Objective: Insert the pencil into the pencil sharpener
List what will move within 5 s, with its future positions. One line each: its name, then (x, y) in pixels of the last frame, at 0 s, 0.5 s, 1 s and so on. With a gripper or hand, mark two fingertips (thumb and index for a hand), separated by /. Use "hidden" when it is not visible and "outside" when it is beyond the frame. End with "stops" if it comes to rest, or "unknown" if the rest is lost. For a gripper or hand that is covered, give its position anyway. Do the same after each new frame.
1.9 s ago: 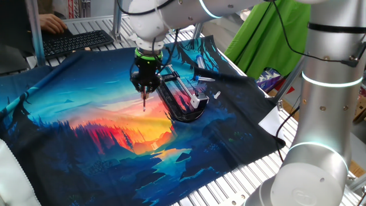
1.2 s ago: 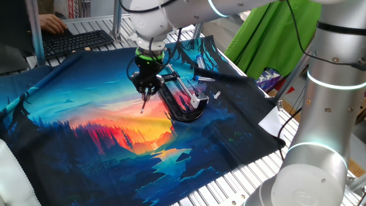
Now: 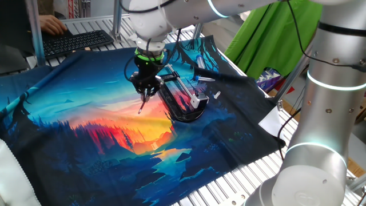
red pencil with eraser: (145, 101) (144, 102) (146, 104) (154, 110) (157, 113) (160, 113) (161, 112) (162, 110) stops
gripper: (145, 101)/(146, 101) (145, 100)/(146, 101) (148, 104)/(149, 104) (154, 109)/(155, 110) (158, 113)/(159, 113) (160, 113)/(161, 114) (160, 111)/(161, 112) stops

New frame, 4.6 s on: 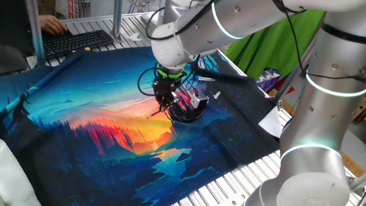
red pencil with eraser: (162, 110) (164, 111) (166, 111) (168, 112) (170, 112) (170, 112) (170, 112) (170, 113) (172, 113) (174, 114) (177, 113)
gripper: (162, 109)/(163, 110) (162, 109)/(162, 110) (162, 109)/(163, 110) (167, 111)/(168, 112) (168, 111)/(168, 112) (168, 111)/(169, 112) (168, 111)/(169, 111) (168, 111)/(169, 112) (171, 114)/(171, 115) (173, 112)/(174, 113) (178, 111)/(179, 112)

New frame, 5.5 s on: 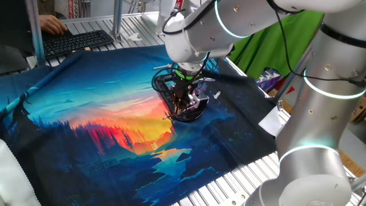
red pencil with eraser: (180, 112) (177, 111) (173, 110) (173, 110) (172, 109) (173, 108) (174, 108) (175, 108) stops
gripper: (179, 111)/(179, 112) (175, 111)/(176, 112) (171, 110)/(171, 111) (171, 109)/(172, 110) (170, 109)/(171, 109) (171, 108)/(172, 109) (172, 107)/(173, 108) (172, 107)/(173, 108) (174, 108)/(174, 109) (174, 109)/(175, 109) (176, 107)/(177, 108)

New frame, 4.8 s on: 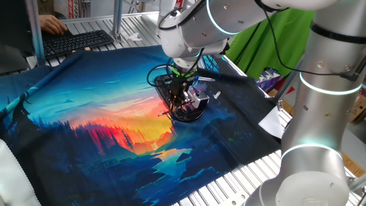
human hand: (54, 34)/(62, 33) (54, 34)/(62, 33) (54, 34)/(62, 33) (54, 34)/(62, 33) (54, 34)/(62, 33) (54, 34)/(62, 33) (54, 34)/(62, 33) (54, 34)/(62, 33) (56, 32)/(64, 31) (62, 30)/(70, 30) (79, 33)/(87, 33)
gripper: (175, 108)/(175, 109) (177, 106)/(178, 107) (179, 105)/(180, 105) (180, 104)/(180, 105) (180, 105)/(181, 105) (179, 104)/(181, 106) (178, 100)/(183, 106) (178, 104)/(181, 106) (178, 107)/(178, 107) (177, 109)/(177, 109) (177, 110)/(177, 110)

